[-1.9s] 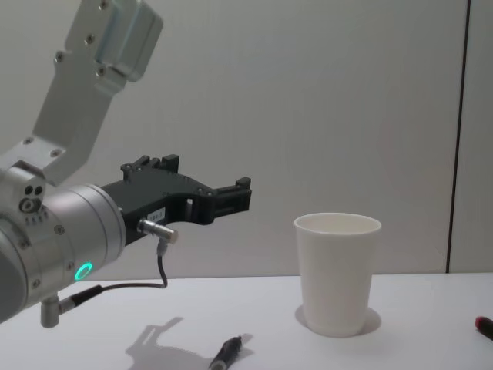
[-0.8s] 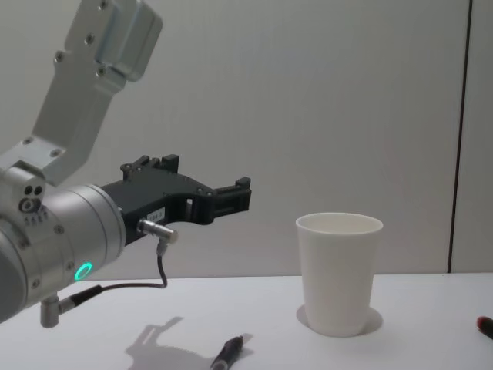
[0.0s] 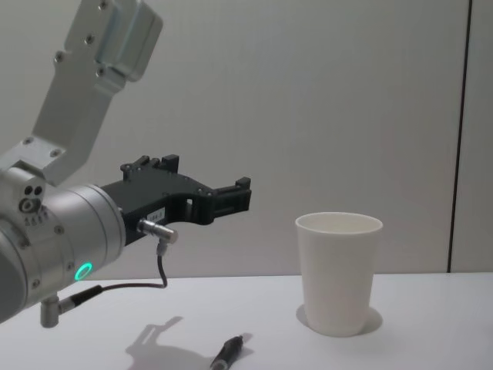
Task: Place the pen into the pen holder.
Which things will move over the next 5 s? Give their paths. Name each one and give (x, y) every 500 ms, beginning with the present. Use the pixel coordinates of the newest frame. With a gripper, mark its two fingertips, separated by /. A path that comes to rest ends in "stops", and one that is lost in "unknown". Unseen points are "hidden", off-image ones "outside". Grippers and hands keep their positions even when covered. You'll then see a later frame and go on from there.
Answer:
black marker with red ends: hidden (490, 298) (484, 260) (430, 214) (375, 167) (344, 150) (328, 153) (313, 158) (301, 168) (310, 194) (330, 240)
right gripper: outside outside (488, 264)/(491, 255) (430, 214)/(439, 204) (371, 165)/(385, 154) (338, 146)/(354, 135) (321, 148)/(337, 138) (305, 153)/(321, 144) (294, 163)/(310, 153) (290, 172)/(313, 157) (277, 176)/(325, 153)

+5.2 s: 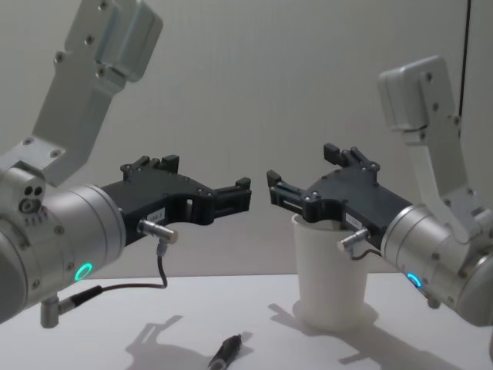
left gripper: (172, 163)/(244, 186) (172, 163)/(244, 186) (172, 163)/(244, 186) (172, 163)/(244, 186) (172, 163)/(244, 186) (172, 163)/(244, 186) (172, 166)/(244, 189) (155, 191)/(230, 211) (136, 230)/(219, 249) (140, 272)/(228, 293) (144, 315)/(234, 338)
right gripper: (273, 179)/(330, 151) (290, 162)/(352, 139) (324, 156)/(390, 137) (368, 173)/(436, 158) (412, 191)/(482, 180) (427, 202)/(491, 190) stops

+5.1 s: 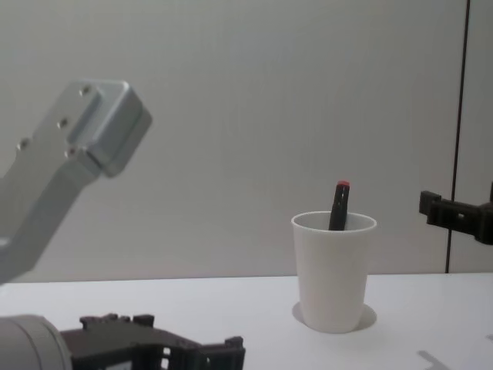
black and silver pen: hidden (220, 362) (220, 362) (220, 362) (220, 362) (220, 362) (226, 363) (235, 364) (225, 356) (207, 307) (215, 218)
left gripper: (145, 324)/(235, 347) (160, 349)/(249, 368) (162, 361)/(253, 368) (165, 368)/(256, 368) (165, 368)/(254, 368) (176, 368)/(239, 368) (194, 368)/(223, 368) (205, 368)/(216, 368) (202, 362)/(213, 364) (196, 312)/(207, 316) (208, 222)/(217, 224)

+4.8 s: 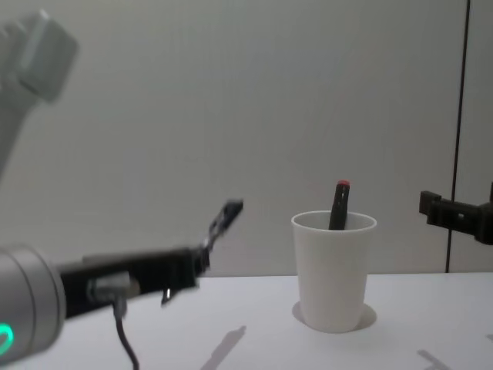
black and silver pen: (200, 253) (236, 166) (279, 109) (320, 114) (333, 122) (341, 145) (347, 166) (349, 180) (352, 184) stops
left gripper: (194, 257)/(204, 260) (229, 171)/(237, 171) (270, 116)/(277, 113) (310, 119)/(318, 117) (322, 128)/(330, 126) (330, 150)/(337, 148) (336, 172)/(343, 171) (339, 186)/(346, 185) (342, 189)/(349, 188) stops
right gripper: (427, 202)/(491, 190) (427, 202)/(491, 190) (427, 202)/(491, 190) (427, 202)/(491, 190) (427, 202)/(491, 190) (427, 202)/(491, 190) (427, 202)/(491, 190) (424, 198)/(490, 189) (417, 188)/(483, 186) (418, 176)/(479, 191) (425, 164)/(475, 201)

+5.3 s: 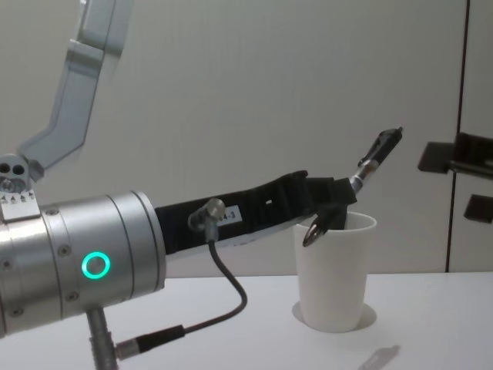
right gripper: (428, 157)/(473, 207) (396, 156)/(445, 210) (365, 157)/(417, 214) (341, 161)/(392, 220) (317, 166)/(368, 227) (306, 157)/(356, 220) (307, 153)/(355, 217) (312, 155)/(360, 220) (312, 153)/(355, 216) (313, 155)/(351, 209) (320, 166)/(344, 198)

